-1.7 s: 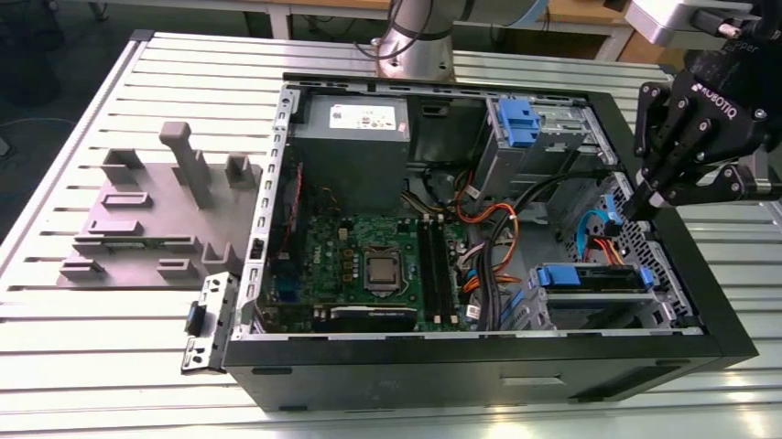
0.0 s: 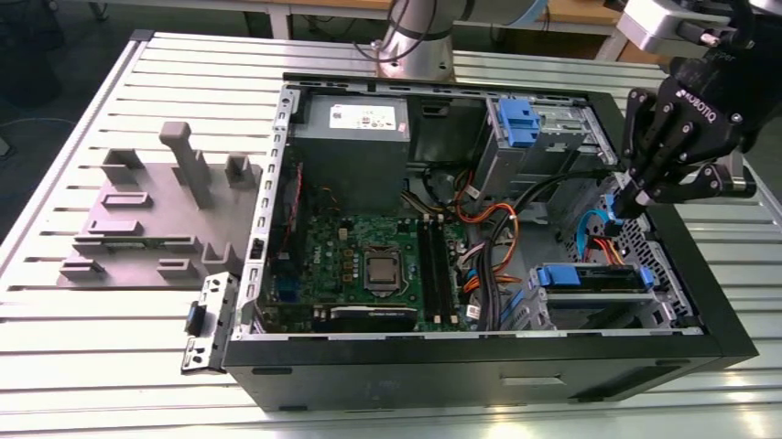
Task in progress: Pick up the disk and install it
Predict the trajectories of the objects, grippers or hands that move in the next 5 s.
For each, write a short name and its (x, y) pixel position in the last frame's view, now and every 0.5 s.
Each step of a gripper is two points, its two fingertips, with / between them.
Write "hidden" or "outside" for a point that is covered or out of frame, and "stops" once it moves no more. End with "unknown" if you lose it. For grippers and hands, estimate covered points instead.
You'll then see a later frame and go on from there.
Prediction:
gripper: (624, 212)/(625, 212) (623, 214)/(623, 215) (619, 218)/(619, 218) (619, 219)/(619, 219) (617, 216)/(621, 222) (611, 214)/(618, 224) (607, 211)/(617, 228) (602, 213)/(615, 234) (604, 218)/(612, 232) (608, 225)/(611, 230) (609, 233)/(612, 238)

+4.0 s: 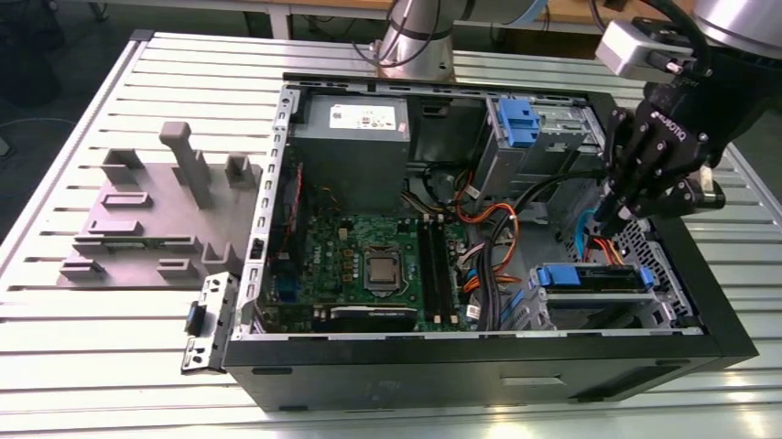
gripper: (604, 218)/(612, 232) (608, 225)/(611, 230) (609, 233)/(612, 238) (606, 236)/(609, 241) (602, 232)/(605, 237) (603, 237)/(605, 242) (602, 242)/(605, 247) (602, 247)/(605, 252) (602, 253)/(605, 259) stops

